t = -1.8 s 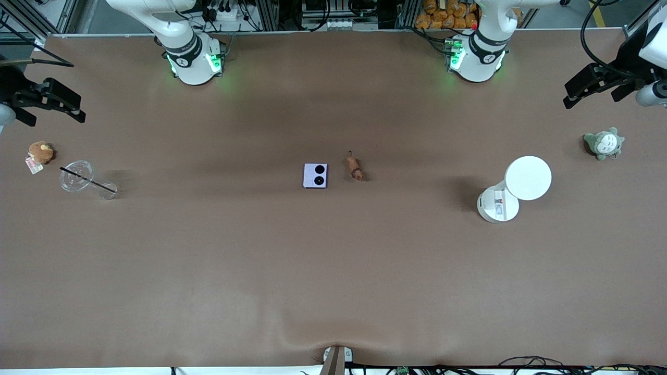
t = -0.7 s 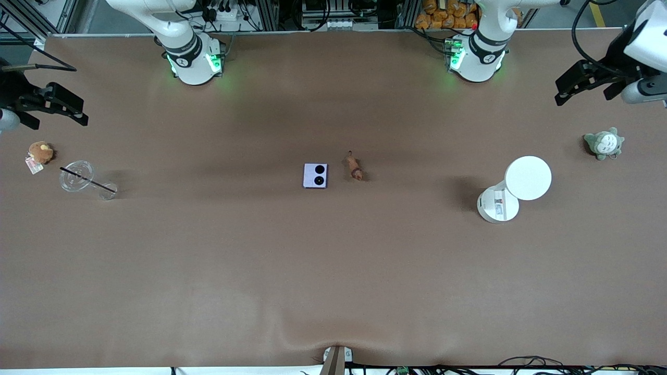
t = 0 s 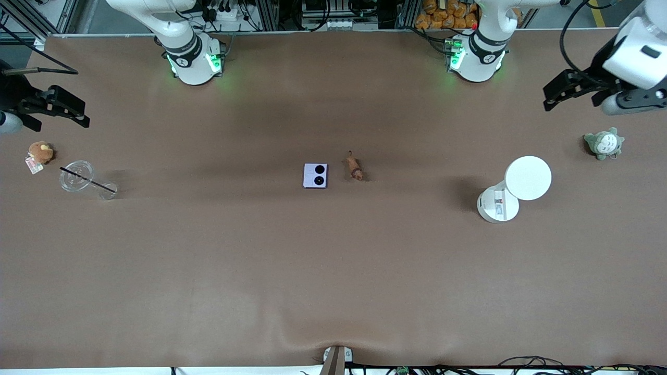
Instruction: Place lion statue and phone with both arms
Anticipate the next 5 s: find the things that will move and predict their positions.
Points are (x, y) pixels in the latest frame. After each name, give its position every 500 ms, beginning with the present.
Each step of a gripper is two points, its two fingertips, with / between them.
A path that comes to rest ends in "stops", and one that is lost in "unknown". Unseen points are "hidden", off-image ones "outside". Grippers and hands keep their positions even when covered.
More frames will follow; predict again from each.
robot's left gripper: (548, 109)/(592, 104) (514, 118)/(556, 114) (455, 134)/(494, 127) (404, 150)/(436, 138) (374, 152)/(402, 138) (361, 159)/(387, 144) (351, 161)/(375, 146) (346, 170)/(369, 156) (347, 174)/(364, 163) (352, 177)/(361, 172) (385, 182)/(396, 177)
robot's right gripper: (43, 128)/(87, 124) (46, 130)/(89, 126) (47, 130)/(90, 126) (50, 132)/(93, 128) (53, 134)/(95, 129) (54, 135)/(96, 131) (55, 137)/(97, 132) (56, 137)/(98, 133) (63, 143)/(104, 139) (74, 143)/(113, 139) (134, 146)/(169, 139)

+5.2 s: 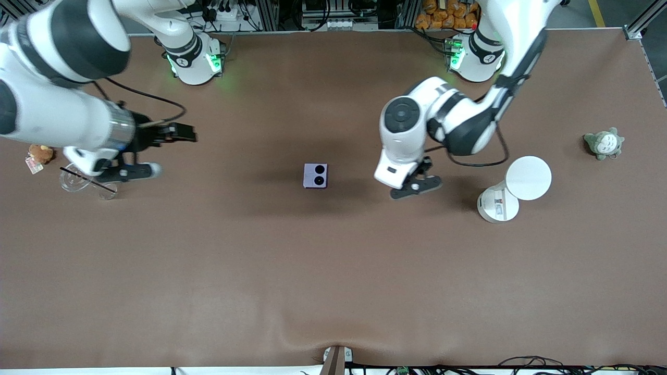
lavender flip phone: (315, 175) (315, 175) (315, 175) (315, 175) (315, 175) (315, 175) (315, 175) (315, 175) (302, 175) (272, 176) (243, 177)
robot's left gripper: (400, 183)/(411, 179) (443, 191)/(456, 189) (453, 197)/(466, 197) (456, 198)/(468, 199) (454, 197)/(466, 198) (459, 199)/(470, 200) (459, 201)/(470, 201) (458, 202)/(470, 203) (459, 204)/(470, 205) (455, 205)/(475, 206) (452, 207)/(481, 208)
robot's right gripper: (159, 142)/(193, 137) (219, 146)/(251, 143) (265, 160)/(296, 159) (294, 172)/(322, 172) (303, 174)/(329, 173) (300, 177)/(326, 176) (302, 176)/(327, 175) (304, 177)/(330, 176) (304, 176)/(326, 177) (281, 168)/(304, 171) (239, 171)/(264, 175)

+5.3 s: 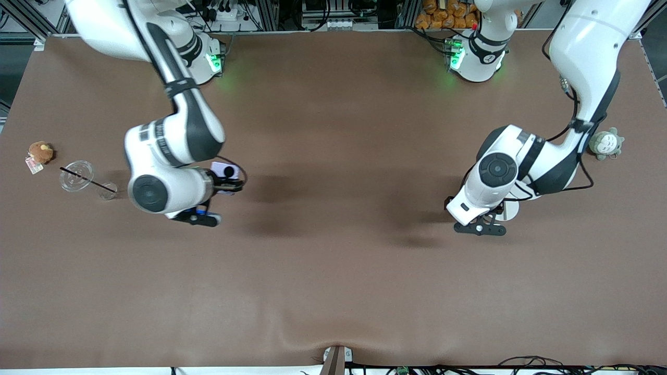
lavender flip phone: (224, 177) (200, 183) (176, 188) (158, 191) (153, 189) stops
robot's left gripper: (455, 212)/(486, 213) (466, 208)/(503, 207) (492, 198)/(533, 191) (518, 169)/(559, 160) (548, 153)/(593, 143) (582, 115)/(630, 108) (567, 104)/(613, 98) stops
robot's right gripper: (212, 177)/(237, 181) (174, 186)/(199, 189) (155, 193)/(178, 194) (152, 193)/(174, 195) (140, 190)/(161, 190) (138, 189)/(158, 188) (138, 189)/(159, 188) (118, 189)/(143, 188) (86, 196)/(117, 193) (88, 188)/(124, 186) (46, 142)/(90, 139)

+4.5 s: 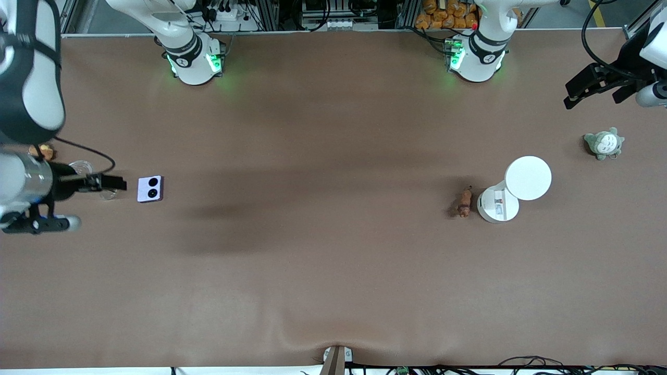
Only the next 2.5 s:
robot's right gripper: (88, 187)/(124, 185) (46, 142)/(89, 139) stops

